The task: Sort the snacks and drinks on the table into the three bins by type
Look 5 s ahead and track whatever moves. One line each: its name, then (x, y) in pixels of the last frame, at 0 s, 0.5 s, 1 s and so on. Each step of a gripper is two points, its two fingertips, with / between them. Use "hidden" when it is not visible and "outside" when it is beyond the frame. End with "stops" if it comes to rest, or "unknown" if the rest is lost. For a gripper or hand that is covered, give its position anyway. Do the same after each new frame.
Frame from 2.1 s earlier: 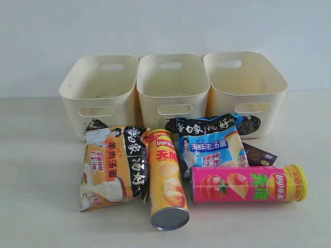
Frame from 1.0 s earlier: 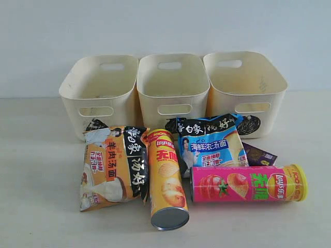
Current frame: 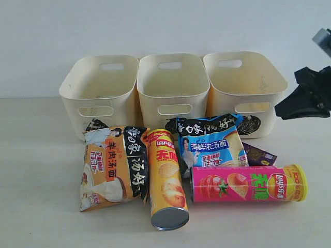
blue instant noodle bag: (212, 145) (212, 145) (212, 145) (212, 145) (210, 146) (208, 147) (206, 141) (205, 123) (215, 71) (227, 44) (235, 66)
robot's right gripper: (274, 112)/(279, 115) (233, 122)/(257, 128) (218, 140)/(245, 142) (204, 145)/(231, 145) (205, 142)/(228, 142) (199, 151)/(221, 147) (206, 146)/(215, 145) (205, 121)/(213, 119) (206, 75)/(215, 73) (241, 25)/(250, 26) (249, 44)/(259, 44)

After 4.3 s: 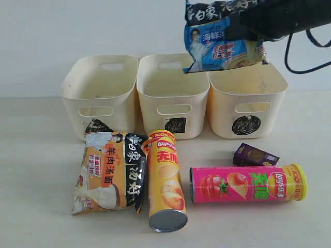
blue instant noodle bag: (224, 35) (232, 57) (240, 79) (245, 92) stops
robot's right gripper: (225, 33)/(234, 33) (248, 31)/(258, 31) (248, 54)/(257, 53) (239, 50)/(265, 48) (250, 36)/(251, 36) (241, 67)/(241, 67) (174, 113)/(174, 112) (105, 151)/(127, 125) (109, 159)/(120, 131) (112, 153)/(121, 123) (115, 166)/(124, 137)

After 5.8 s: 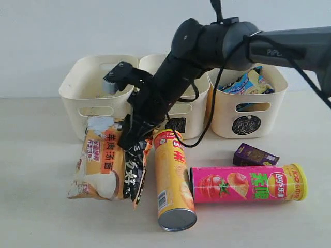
orange instant noodle bag: (111, 161) (120, 129) (158, 86) (224, 48) (250, 40) (242, 65) (245, 85) stops
robot's right gripper: (121, 147)/(127, 137) (126, 123)/(135, 119) (170, 69)/(178, 70) (249, 32)/(258, 34) (263, 33)/(274, 33) (244, 49)/(262, 44) (245, 51)/(266, 44) (260, 40)/(262, 39) (270, 74)/(270, 74) (244, 126)/(244, 126) (251, 173)/(247, 161)

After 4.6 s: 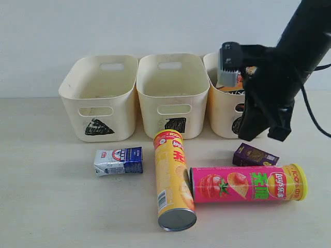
pink chip can: (248, 184) (248, 184) (248, 185) (248, 188) (252, 191) (261, 175) (234, 135) (133, 92) (99, 56) (90, 36) (92, 40)
yellow chip can: (173, 179) (173, 179) (173, 179) (171, 179) (168, 180) (166, 180) (164, 180) (161, 180) stops
robot's right gripper: (242, 137)/(242, 137) (255, 190)/(247, 162) (246, 202)/(236, 158) (238, 217)/(230, 175) (243, 212)/(234, 181) (248, 198)/(239, 166) (229, 145)/(244, 120) (95, 102)/(128, 89) (79, 48)/(115, 40) (60, 28)/(95, 19) (80, 34)/(110, 30)

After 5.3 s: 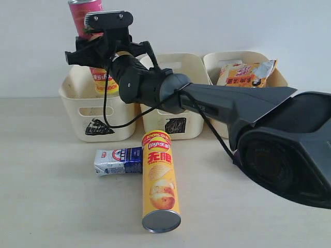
pink chip can: (96, 45) (107, 72) (117, 91) stops
yellow chip can: (160, 180) (160, 180) (160, 180) (160, 180) (160, 180) (160, 180) (160, 180) (160, 180) (162, 180) (164, 180) (169, 175)
robot's right gripper: (79, 40)/(108, 37) (74, 41)/(112, 36) (70, 47)/(104, 39) (68, 41)/(68, 41) (106, 102)/(106, 102) (130, 115)/(130, 115) (145, 144)/(152, 141) (135, 172)/(174, 154) (141, 185)/(175, 169) (145, 185)/(175, 171) (144, 181)/(174, 167)

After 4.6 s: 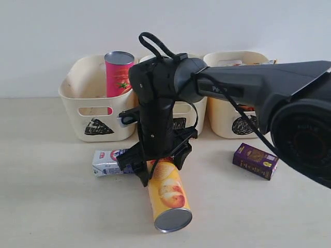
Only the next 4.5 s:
yellow chip can: (164, 180) (170, 173) (176, 166) (153, 137) (122, 114) (85, 60) (74, 36) (81, 40) (86, 72) (88, 88)
robot's right gripper: (145, 185)/(175, 171) (143, 175)/(173, 162) (155, 169)/(184, 153) (142, 149)/(172, 132) (105, 120)/(136, 106) (67, 67)/(101, 58) (57, 44)/(88, 31) (68, 48)/(94, 35) (68, 60)/(96, 44) (65, 59)/(95, 42)

